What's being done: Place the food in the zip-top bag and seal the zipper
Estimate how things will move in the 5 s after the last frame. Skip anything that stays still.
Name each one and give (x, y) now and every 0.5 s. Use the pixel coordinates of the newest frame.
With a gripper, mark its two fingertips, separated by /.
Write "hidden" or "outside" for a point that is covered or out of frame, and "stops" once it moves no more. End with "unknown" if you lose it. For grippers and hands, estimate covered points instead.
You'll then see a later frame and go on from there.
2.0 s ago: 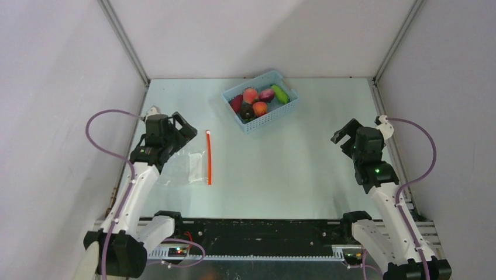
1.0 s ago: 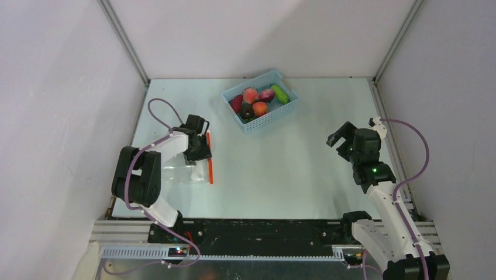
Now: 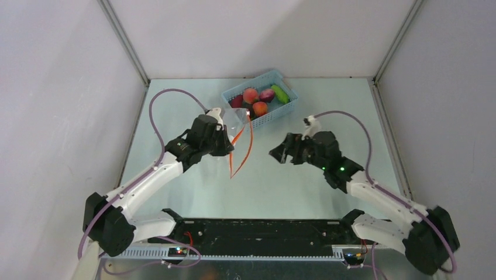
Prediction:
clear zip-top bag with orange zipper: (229, 138) (229, 140) (231, 151) (217, 158) (216, 162) (217, 161) (207, 157) stops
left gripper: (233, 149)/(232, 146) (236, 152)/(235, 148) (236, 155)/(235, 152) (236, 158)/(235, 133) (237, 156)/(238, 130) (221, 156)/(232, 134) (207, 151)/(220, 128) (201, 149)/(214, 124) (206, 148)/(218, 122) stops
right gripper: (270, 153)/(281, 162) (247, 149)/(258, 157) (251, 149)/(257, 154) (241, 148)/(245, 152) (242, 152)/(246, 156) (248, 149)/(252, 153) (247, 130)/(257, 135) (248, 98)/(261, 102) (254, 97)/(266, 102) (250, 106)/(263, 111) (254, 108)/(266, 112)

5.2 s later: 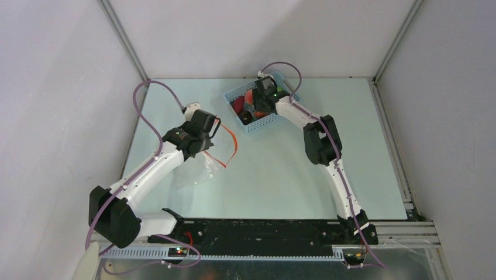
orange fruit: (260, 111) (263, 102) (251, 111) (232, 135) (223, 145) (201, 162) (197, 162) stops
left gripper: (209, 147)/(220, 120) (212, 146)/(221, 119) (213, 146)/(222, 119) (215, 144)/(220, 119) (216, 142)/(216, 117) (212, 141)/(212, 116) (201, 142)/(202, 118) stops
right gripper: (255, 109)/(267, 113) (258, 103)/(269, 105) (246, 113)/(258, 118) (229, 137)/(240, 144) (228, 139)/(238, 147) (228, 134)/(240, 140) (239, 98)/(253, 105) (244, 95)/(257, 103) stops

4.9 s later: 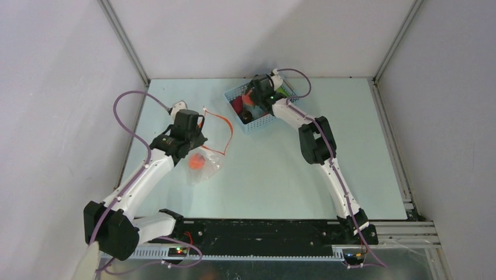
pink peach: (249, 98) (249, 99) (253, 96) (238, 91) (214, 123) (206, 152) (204, 159) stops
right gripper: (246, 93)/(255, 104) (246, 94)/(256, 105) (251, 91)/(258, 103) (235, 94)/(246, 102) (212, 123)/(226, 133) (212, 128)/(226, 139) (222, 115)/(235, 125) (244, 93)/(256, 100) (256, 85)/(266, 94) (256, 90)/(265, 100) (257, 90)/(263, 100)

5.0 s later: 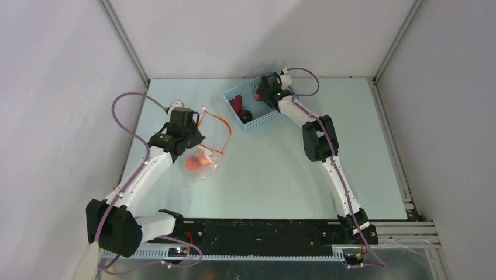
purple onion: (261, 94) (259, 92) (262, 81) (226, 102) (217, 127) (207, 139) (200, 143) stops
right gripper: (257, 90)/(263, 100) (257, 88)/(263, 98) (261, 78)/(265, 89) (223, 105)/(237, 114) (214, 125)/(227, 134) (218, 119)/(232, 128) (250, 91)/(263, 91) (259, 101)/(273, 100) (262, 102)/(277, 97) (265, 102)/(280, 95) (269, 101)/(281, 93)

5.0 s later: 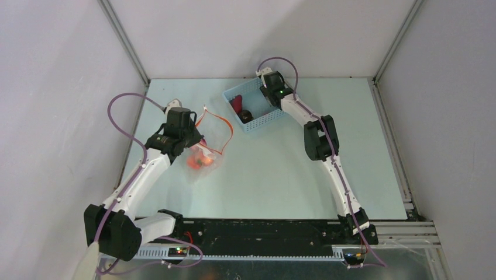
green pepper: hidden hidden (263, 84) (237, 102) (216, 127) (215, 142) stops
right gripper: (269, 101)/(281, 93) (269, 101)/(280, 94) (264, 95)/(274, 94) (234, 109)/(247, 115) (212, 130)/(226, 135) (210, 135)/(224, 137) (231, 105)/(245, 108) (242, 96)/(255, 99) (244, 106)/(256, 109) (247, 108)/(258, 111) (250, 109)/(260, 112)

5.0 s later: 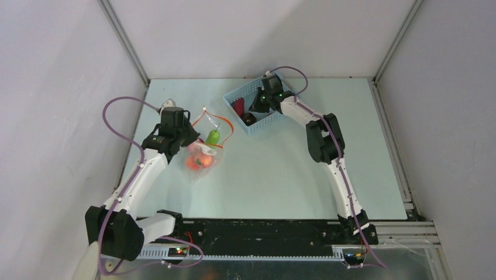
dark round fruit: (249, 119) (249, 119) (249, 119) (251, 119) (254, 121) (257, 123) (257, 113) (231, 132) (220, 152) stops
dark red sweet potato: (238, 107) (238, 107) (238, 107) (238, 107) (240, 110) (241, 113) (242, 115) hidden hidden (242, 116) (242, 116)
right gripper: (250, 110)/(260, 112) (248, 95)/(258, 98) (247, 104)/(259, 107) (246, 115)/(259, 117) (247, 120)/(262, 121) (249, 122)/(264, 123) (251, 109)/(265, 111) (222, 129)/(237, 131) (211, 135)/(225, 138) (230, 110)/(243, 113) (238, 108)/(252, 111)

